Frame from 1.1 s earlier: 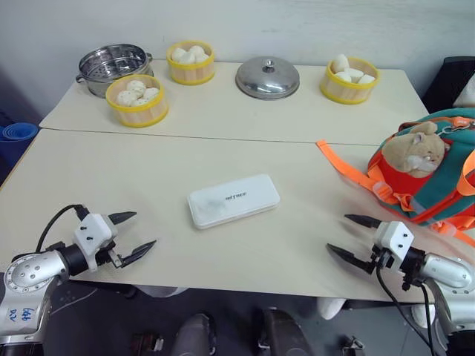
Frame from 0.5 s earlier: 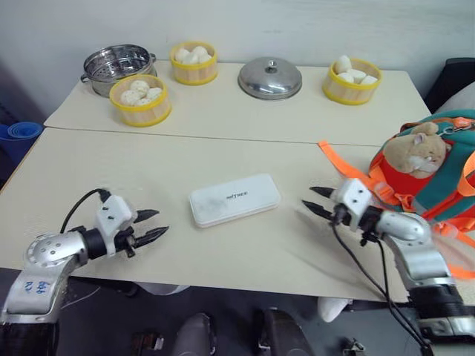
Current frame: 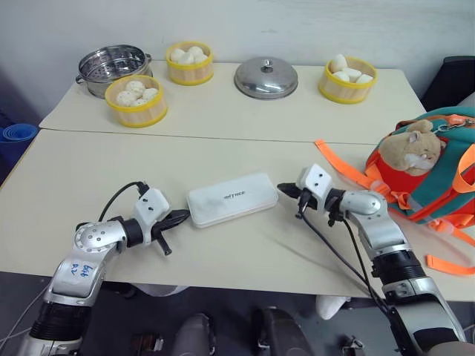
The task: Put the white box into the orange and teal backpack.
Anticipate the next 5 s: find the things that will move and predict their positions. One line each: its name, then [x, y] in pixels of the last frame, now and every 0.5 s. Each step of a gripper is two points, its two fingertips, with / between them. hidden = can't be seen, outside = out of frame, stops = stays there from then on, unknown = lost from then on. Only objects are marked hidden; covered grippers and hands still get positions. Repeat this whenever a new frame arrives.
white box: [234, 200] [242, 215] [261, 235] [262, 234] [263, 231] [265, 228] [267, 223] [267, 217] [241, 198] [175, 92] [186, 132]
orange and teal backpack: [435, 171] [435, 171] [435, 171] [435, 171] [435, 171] [435, 171] [435, 171] [435, 171] [435, 165] [389, 171] [344, 196]
plush hamster zipper charm: [415, 151] [415, 151] [415, 151] [415, 151] [418, 152] [421, 154] [419, 153] [416, 152] [405, 136] [325, 132] [304, 203]
left gripper: [189, 212]/[190, 214] [194, 215]/[195, 218] [205, 231]/[208, 232] [194, 225]/[206, 218] [222, 224]/[232, 217] [249, 222]/[258, 217] [249, 222]/[254, 221] [246, 221]/[250, 223] [223, 205]/[226, 208] [162, 113]/[164, 110] [171, 147]/[174, 145]
right gripper: [278, 185]/[277, 187] [292, 217]/[291, 220] [321, 243]/[320, 245] [318, 248]/[318, 250] [315, 247]/[315, 250] [312, 246]/[312, 249] [367, 231]/[366, 234] [435, 213]/[432, 216] [387, 184]/[381, 186] [300, 172]/[295, 176] [332, 238]/[327, 243]

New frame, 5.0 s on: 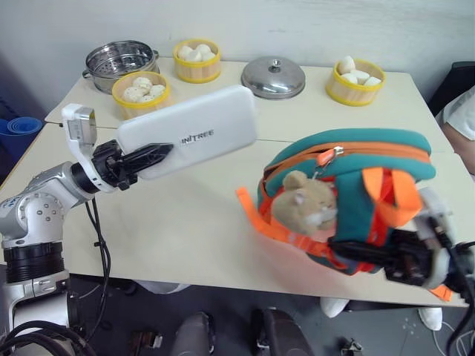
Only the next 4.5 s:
orange and teal backpack: [344, 196] [350, 190] [354, 187] [355, 188] [351, 188] [347, 188] [343, 185] [330, 181] [334, 183] [337, 185]
plush hamster zipper charm: [304, 203] [313, 198] [312, 195] [307, 198] [303, 196] [298, 194] [283, 185] [225, 162] [235, 183] [240, 203]
left gripper: [171, 147]/[174, 145] [233, 158]/[236, 158] [295, 166]/[297, 168] [329, 172]/[331, 176] [315, 176]/[318, 184] [300, 181]/[306, 193] [279, 179]/[285, 189] [220, 158]/[225, 165] [202, 193]/[207, 212] [169, 231]/[175, 263]
right gripper: [332, 238]/[327, 243] [338, 229]/[334, 234] [332, 226]/[328, 230] [326, 227]/[321, 231] [319, 225]/[314, 229] [312, 224]/[307, 228] [311, 218]/[307, 222] [330, 210]/[325, 214] [345, 217]/[333, 235] [369, 224]/[347, 258]

